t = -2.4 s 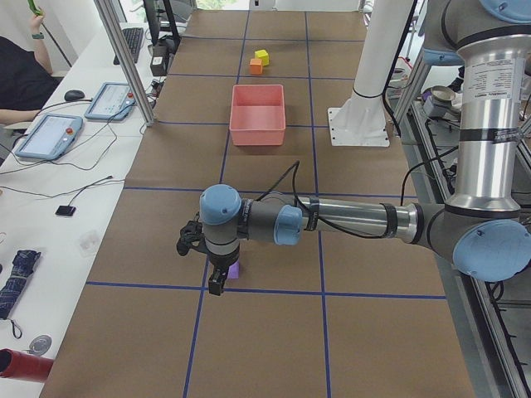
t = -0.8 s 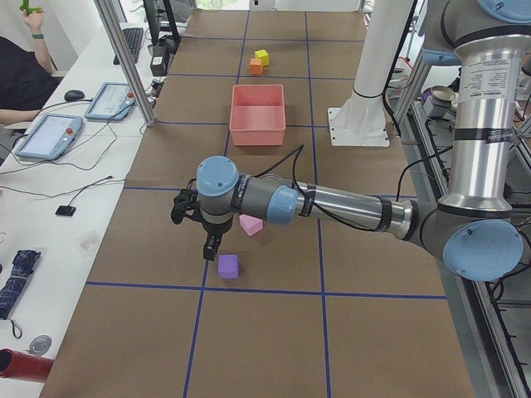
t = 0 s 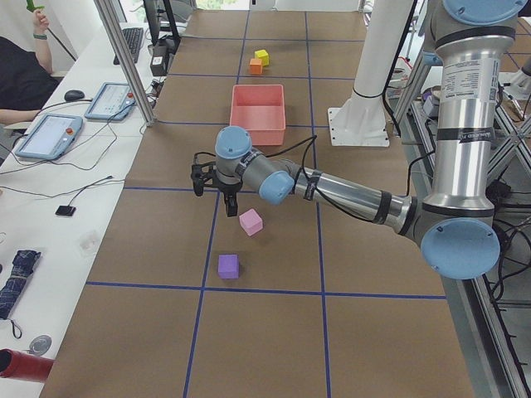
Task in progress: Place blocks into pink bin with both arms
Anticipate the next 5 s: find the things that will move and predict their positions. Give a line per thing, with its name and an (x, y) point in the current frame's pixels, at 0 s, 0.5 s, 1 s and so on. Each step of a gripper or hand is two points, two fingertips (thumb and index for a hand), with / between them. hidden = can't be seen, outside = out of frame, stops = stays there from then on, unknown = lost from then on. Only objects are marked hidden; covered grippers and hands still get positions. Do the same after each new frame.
pink block: (251, 222) (251, 222) (251, 222) (251, 222) (251, 222) (250, 222) (249, 220) (245, 190) (241, 160) (238, 133) (243, 112)
human hand on the right: (37, 12)/(43, 10) (34, 12)/(42, 11) (32, 13)/(40, 11) (28, 14)/(36, 12) (22, 15)/(30, 13) (20, 15)/(28, 13) (20, 15)/(27, 12) (19, 13)/(26, 10) (18, 11)/(26, 8) (15, 9)/(23, 6) (6, 7)/(13, 4)
human hand on the left: (40, 111)/(45, 114) (40, 111)/(45, 114) (40, 111)/(45, 114) (40, 111)/(45, 114) (40, 111)/(45, 114) (40, 111)/(45, 114) (40, 111)/(45, 114) (40, 108)/(45, 112) (40, 106)/(45, 110) (39, 103)/(43, 108) (31, 101)/(34, 106)
robot's left gripper: (229, 213)/(226, 188) (244, 209)/(236, 188) (256, 224)/(248, 204) (252, 230)/(245, 210) (252, 230)/(244, 211) (253, 230)/(245, 212) (252, 229)/(246, 214) (253, 215)/(247, 202) (244, 175)/(238, 165) (238, 139)/(232, 129) (246, 118)/(239, 109)
robot's right gripper: (254, 5)/outside (254, 6)/(254, 1) (254, 7)/(254, 2) (254, 7)/(254, 2) (255, 7)/(254, 2) (255, 7)/(254, 2) (255, 7)/(254, 2) (252, 6)/(253, 2) (251, 7)/(251, 3) (248, 22)/(249, 18) (249, 44)/(250, 39)

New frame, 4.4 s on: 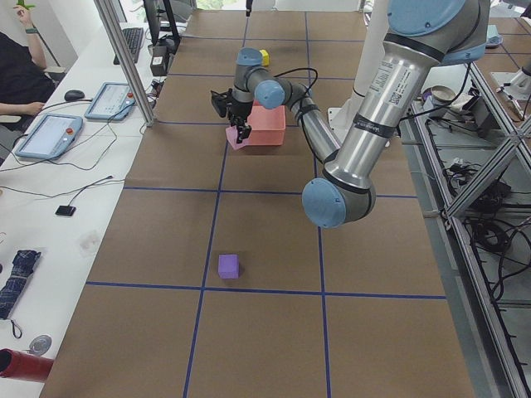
pink block: (237, 138) (242, 117) (246, 108) (249, 107) (250, 107) (250, 108) (250, 108) (251, 108) (255, 104) (259, 99) (264, 100)
human hand on the right: (17, 9)/(25, 7) (8, 7)/(15, 5) (6, 7)/(12, 4) (8, 7)/(15, 5) (5, 7)/(11, 5) (2, 8)/(8, 4) (2, 8)/(6, 5) (1, 8)/(6, 5) (4, 8)/(10, 6) (4, 8)/(9, 5) (1, 7)/(5, 4)
human hand on the left: (41, 104)/(46, 108) (32, 102)/(36, 107) (30, 101)/(33, 106) (31, 102)/(34, 107) (26, 101)/(30, 106) (22, 100)/(25, 105) (18, 100)/(22, 105) stops
robot's left gripper: (239, 145)/(233, 135) (243, 121)/(236, 112) (251, 113)/(244, 104) (252, 113)/(245, 104) (252, 113)/(245, 104) (252, 114)/(245, 105) (252, 115)/(245, 106) (252, 115)/(245, 106) (256, 115)/(249, 106) (263, 101)/(256, 93) (266, 97)/(256, 85)
robot's right gripper: (248, 17)/(250, 13) (250, 40)/(251, 35) (249, 55)/(249, 48) (249, 64)/(249, 56) (249, 66)/(249, 59) (249, 67)/(249, 59) (249, 67)/(249, 60) (252, 70)/(252, 61) (255, 71)/(255, 63) stops

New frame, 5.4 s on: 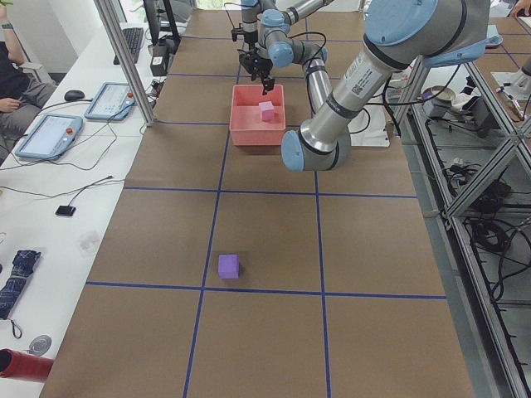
orange block: hidden hidden hidden (243, 65) (245, 92) (247, 115) (249, 116) (247, 125) (246, 130) stops
robot's left gripper: (264, 95)/(254, 82) (251, 100)/(245, 85) (229, 123)/(230, 108) (216, 161)/(221, 143) (214, 200)/(223, 180) (221, 219)/(227, 197) (226, 257)/(227, 232) (223, 269)/(223, 244) (222, 269)/(223, 244) (224, 275)/(225, 251) (227, 277)/(228, 253)
robot's right gripper: (253, 67)/(253, 62) (245, 52)/(246, 48) (239, 49)/(240, 45) (242, 67)/(243, 62) (242, 100)/(244, 95) (245, 116)/(247, 111) stops

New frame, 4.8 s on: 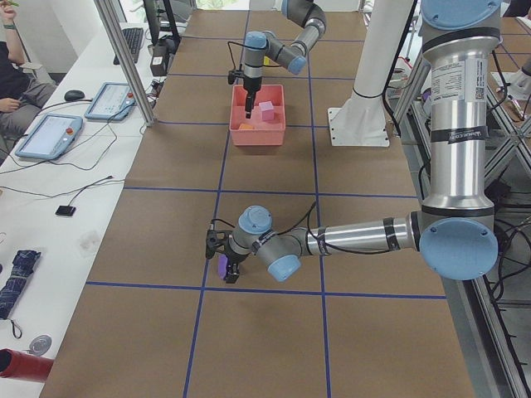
purple block: (228, 266) (228, 265) (228, 263) (227, 260) (225, 245) (219, 202) (213, 158) (219, 134) (228, 115) (239, 98) (251, 90)
robot's left gripper: (226, 278)/(227, 254) (229, 275)/(229, 252) (231, 274)/(232, 252) (231, 270)/(231, 255) (229, 256)/(230, 241) (219, 213)/(219, 198) (215, 162)/(212, 149) (226, 134)/(223, 123) (233, 123)/(229, 112) (242, 105)/(238, 95) (261, 92)/(257, 83)
robot's right gripper: (247, 119)/(250, 110) (245, 116)/(248, 107) (237, 98)/(242, 91) (236, 69)/(240, 63) (244, 44)/(243, 36) (255, 37)/(252, 28) (260, 46)/(255, 38) (263, 53)/(257, 46) (264, 57)/(259, 50) stops

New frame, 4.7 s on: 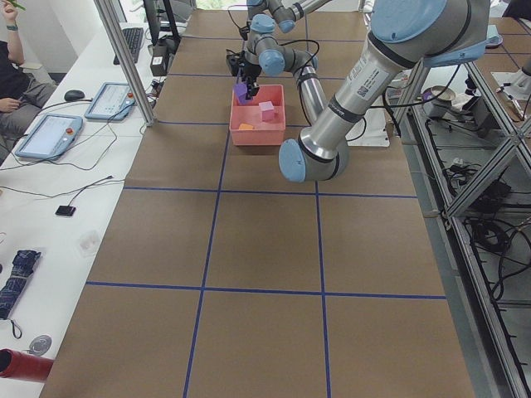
purple block: (243, 93) (255, 88) (262, 89) (258, 99) (256, 103) (256, 103) hidden hidden (256, 103) stops
yellow block: hidden hidden hidden (252, 45) hidden hidden (241, 58) (251, 79) (262, 99) (263, 111) (262, 121)
robot's left gripper: (247, 100)/(243, 90) (265, 91)/(261, 82) (267, 93)/(262, 82) (262, 92)/(255, 78) (243, 97)/(240, 83) (223, 133)/(227, 119) (212, 170)/(221, 155) (210, 182)/(221, 165) (213, 189)/(223, 172) (217, 197)/(226, 179) (221, 205)/(230, 187)
robot's right gripper: (265, 60)/(259, 53) (265, 60)/(259, 53) (262, 60)/(259, 55) (255, 53)/(252, 49) (245, 40)/(244, 38) (236, 39)/(237, 37) (240, 64)/(241, 60) (253, 88)/(255, 82) (263, 104)/(264, 98) (262, 106)/(264, 98) (257, 91)/(259, 81)

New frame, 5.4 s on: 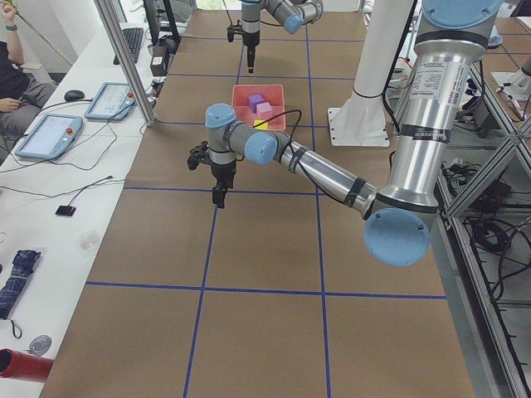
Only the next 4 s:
robot's left gripper: (221, 208)/(229, 189) (208, 230)/(221, 209) (207, 278)/(223, 252) (217, 299)/(233, 271) (224, 296)/(236, 267) (224, 292)/(236, 264) stops
robot's right gripper: (250, 72)/(251, 62) (242, 34)/(239, 26) (248, 16)/(246, 10) (253, 15)/(251, 9) (257, 15)/(255, 9) (257, 13)/(255, 7) (258, 8)/(257, 2) stops

